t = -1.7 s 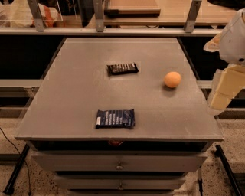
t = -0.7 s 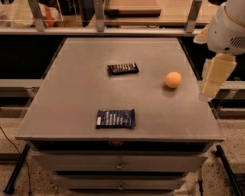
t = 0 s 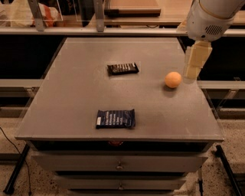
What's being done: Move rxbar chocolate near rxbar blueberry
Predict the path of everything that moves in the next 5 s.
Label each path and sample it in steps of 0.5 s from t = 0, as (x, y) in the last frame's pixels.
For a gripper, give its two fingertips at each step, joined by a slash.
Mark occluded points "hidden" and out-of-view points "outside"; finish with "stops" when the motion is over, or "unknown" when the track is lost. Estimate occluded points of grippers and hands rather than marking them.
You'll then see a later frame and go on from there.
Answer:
robot gripper: (188, 81)/(178, 29) (172, 75)/(168, 30) (155, 72)/(157, 33) (143, 70)/(148, 36) (140, 73)/(148, 40) (137, 77)/(146, 45) (131, 78)/(139, 48) (125, 78)/(131, 50) (122, 80)/(125, 52) (120, 82)/(124, 56) (120, 82)/(123, 58)

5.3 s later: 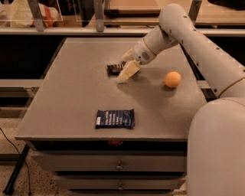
black rxbar chocolate bar: (122, 69) (122, 69) (122, 69) (123, 65) (121, 60) (118, 52) (112, 50) (104, 60) (106, 62) (105, 68) (99, 81)
robot gripper: (119, 81)/(123, 58) (119, 79)/(121, 60) (118, 75)/(120, 63) (119, 69)/(120, 61) (117, 64)/(118, 55) (114, 56)/(113, 47) (108, 54)/(106, 44) (100, 65)/(98, 54) (102, 67)/(99, 56) (102, 73)/(99, 62) (96, 86)/(92, 75)

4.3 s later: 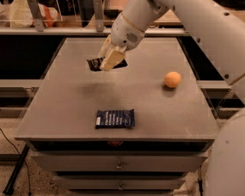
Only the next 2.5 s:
black rxbar chocolate bar: (107, 64) (101, 76) (95, 89) (92, 100) (94, 105) (94, 108)
robot gripper: (104, 69)/(101, 58) (98, 82)/(95, 70) (93, 95)/(88, 83) (89, 105)/(85, 93) (91, 111)/(85, 98) (106, 115)/(95, 81)

